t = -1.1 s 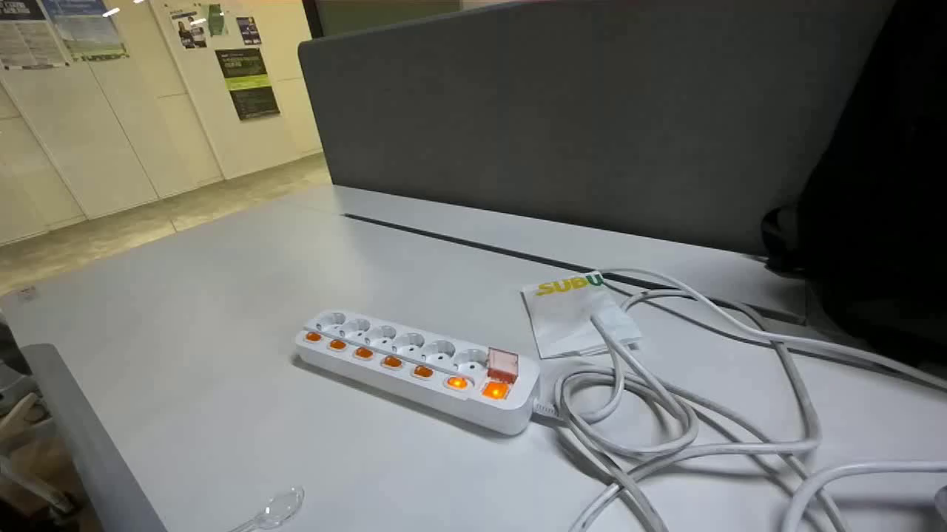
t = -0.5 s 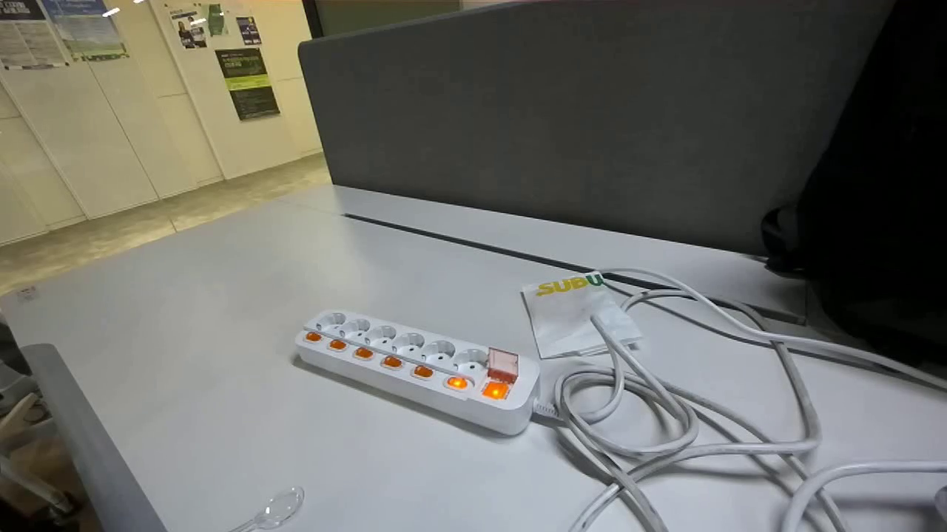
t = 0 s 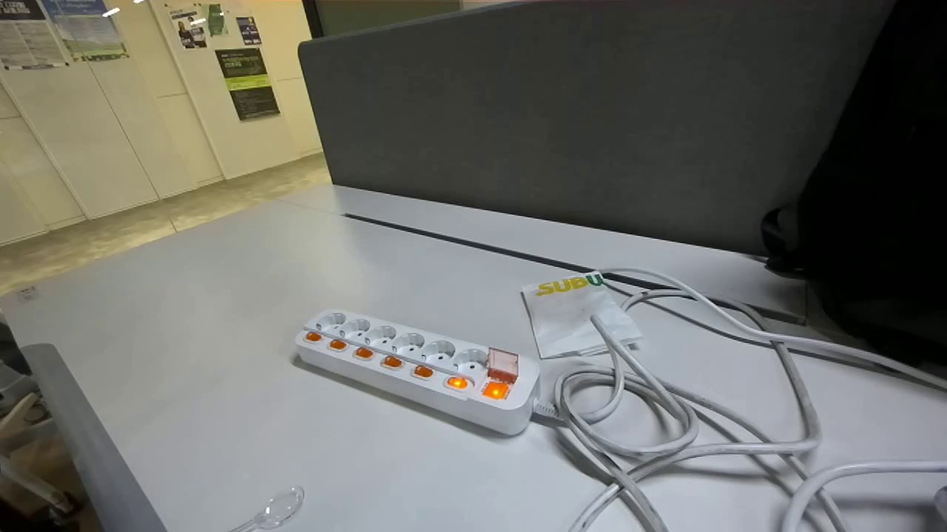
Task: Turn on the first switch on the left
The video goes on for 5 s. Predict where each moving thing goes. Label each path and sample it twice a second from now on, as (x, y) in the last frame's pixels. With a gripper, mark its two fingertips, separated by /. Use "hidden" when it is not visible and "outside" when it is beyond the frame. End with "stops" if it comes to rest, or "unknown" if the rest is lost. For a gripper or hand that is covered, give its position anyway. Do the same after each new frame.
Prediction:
gripper: outside (119, 224)/(110, 196) (229, 289)/(213, 280) (276, 288)/(275, 288) (279, 293)/(279, 292) (296, 322)/(296, 322) (301, 331)/(301, 331) (310, 334)/(310, 334) (312, 327)/(311, 327) stops

